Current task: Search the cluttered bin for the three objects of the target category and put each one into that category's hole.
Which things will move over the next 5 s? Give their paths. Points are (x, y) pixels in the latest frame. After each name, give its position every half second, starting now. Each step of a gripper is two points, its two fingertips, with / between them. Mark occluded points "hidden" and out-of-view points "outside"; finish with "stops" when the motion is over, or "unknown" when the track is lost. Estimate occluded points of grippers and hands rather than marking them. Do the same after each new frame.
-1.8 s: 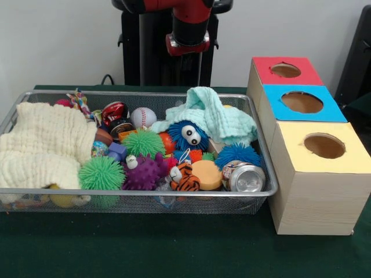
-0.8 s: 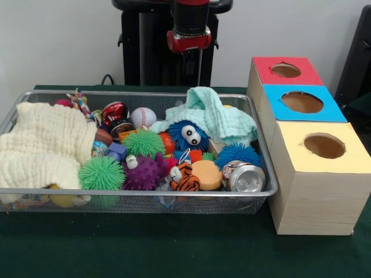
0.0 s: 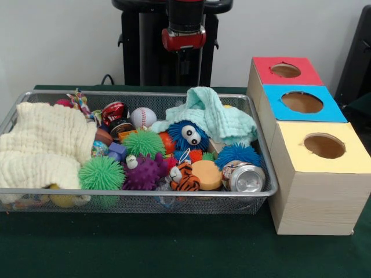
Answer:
gripper: (182, 73)/(182, 73) (181, 72)/(181, 72) (181, 72)/(181, 72) (181, 72)/(181, 72) (182, 72)/(179, 73) (187, 71)/(172, 74) (186, 71)/(171, 73) (186, 69)/(172, 72) (189, 68)/(175, 71) (194, 72)/(181, 75) (193, 77)/(180, 80)

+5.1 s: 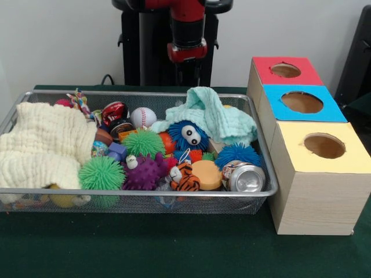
gripper: (192, 78)/(179, 81) (188, 84)/(175, 87) (187, 94)/(174, 97) (187, 96)/(174, 98) (187, 98)/(174, 100) (183, 100)/(170, 103) (183, 102)/(170, 104) (182, 100)/(170, 102) (179, 94)/(166, 96) (178, 84)/(164, 86) (178, 70)/(163, 71)

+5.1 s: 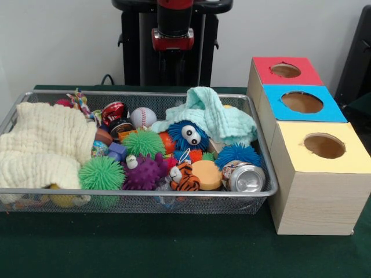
gripper: (178, 70)/(163, 70) (182, 69)/(168, 70) (187, 67)/(173, 69) (188, 65)/(174, 67) (188, 66)/(174, 68) (189, 65)/(175, 67) (190, 59)/(177, 62) (189, 66)/(176, 68) (212, 89)/(197, 92) (207, 87)/(193, 90) (204, 86)/(190, 89)

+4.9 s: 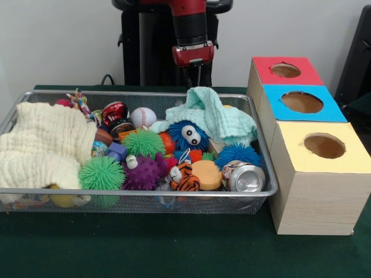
gripper: (204, 86)/(190, 89) (205, 93)/(190, 97) (206, 107)/(191, 110) (206, 108)/(192, 111) (207, 108)/(192, 112) (207, 109)/(192, 112) (207, 110)/(192, 113) (207, 111)/(193, 114) stops

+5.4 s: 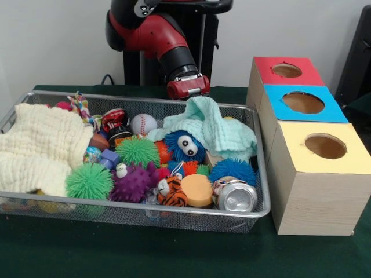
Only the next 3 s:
gripper: (211, 118)/(197, 121) (211, 118)/(197, 121) (211, 118)/(197, 121) (207, 116)/(193, 119) (196, 111)/(182, 112) stops

